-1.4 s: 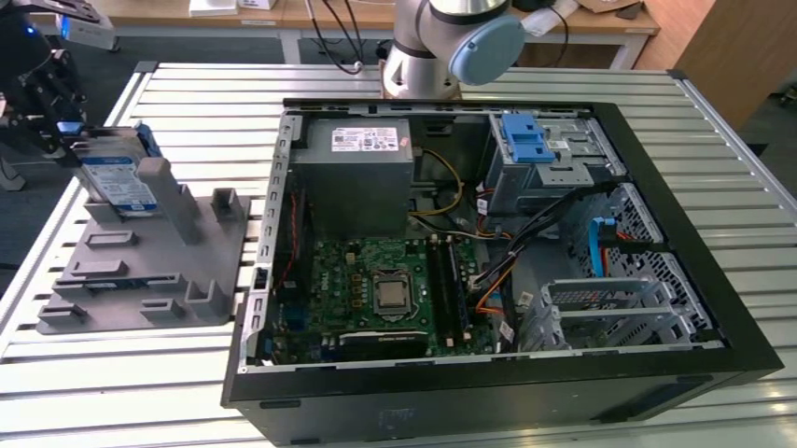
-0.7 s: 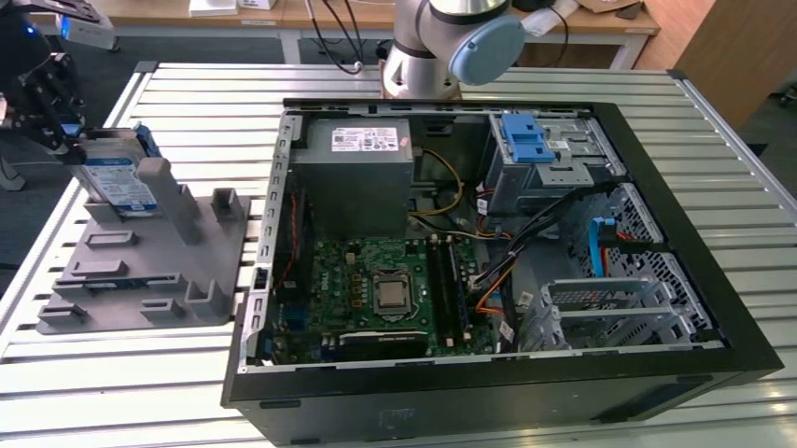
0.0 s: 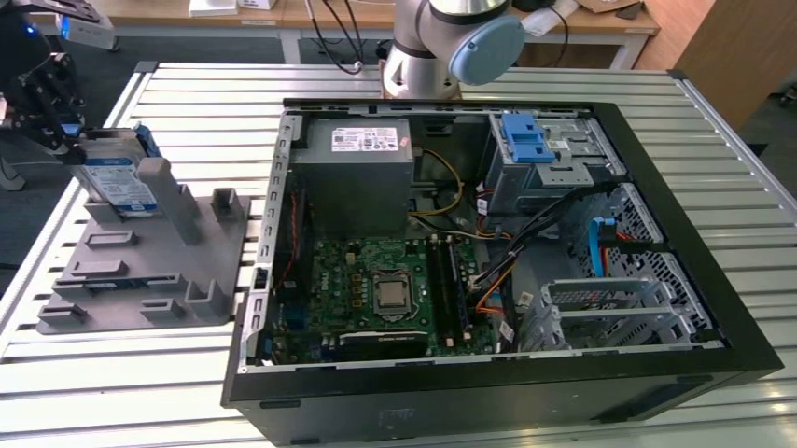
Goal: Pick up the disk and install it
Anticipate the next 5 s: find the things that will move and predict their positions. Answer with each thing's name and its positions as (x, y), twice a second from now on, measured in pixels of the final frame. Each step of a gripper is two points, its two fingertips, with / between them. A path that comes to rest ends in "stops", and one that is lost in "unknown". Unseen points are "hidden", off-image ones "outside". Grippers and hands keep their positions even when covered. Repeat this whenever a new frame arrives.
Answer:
black robot gripper: (78, 162)/(83, 143) (78, 160)/(83, 142) (76, 158)/(81, 141) (75, 156)/(80, 138) (75, 156)/(80, 138) (74, 155)/(79, 137) (72, 153)/(77, 135) (71, 151)/(76, 134) stops

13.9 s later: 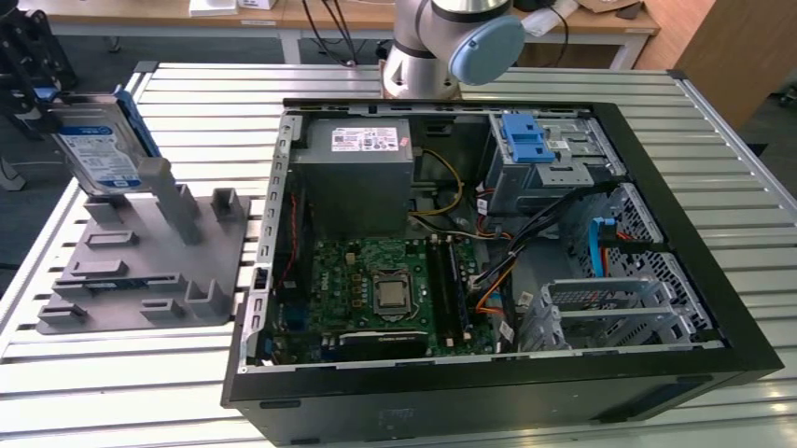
hard disk in blue caddy: (105, 142) (104, 141) (103, 140) (103, 139) (102, 138) (102, 138) (101, 137) (98, 131) (94, 124) (91, 120) (90, 118)
black robot gripper: (54, 129)/(58, 112) (53, 128)/(58, 111) (52, 127)/(57, 110) (51, 126)/(56, 109) (50, 125)/(55, 107) (49, 124)/(54, 107) (49, 123)/(54, 106) (44, 116)/(49, 99) (38, 109)/(43, 91) (34, 104)/(39, 87) (32, 102)/(37, 84)

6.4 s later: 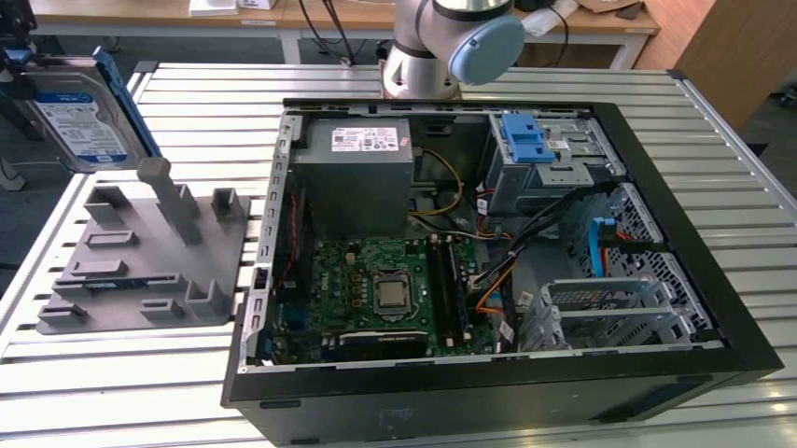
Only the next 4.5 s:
hard disk in blue caddy: (87, 113) (86, 111) (84, 108) (83, 106) (82, 104) (81, 103) (81, 103) (80, 101) (79, 99) (77, 95)
black robot gripper: (27, 96)/(32, 78) (26, 93)/(31, 75) (24, 90)/(29, 73) (22, 88)/(27, 71) (21, 86)/(26, 69) (20, 85)/(25, 67) (20, 85)/(25, 67) (18, 83)/(23, 65) (16, 80)/(21, 62) (12, 75)/(17, 57)

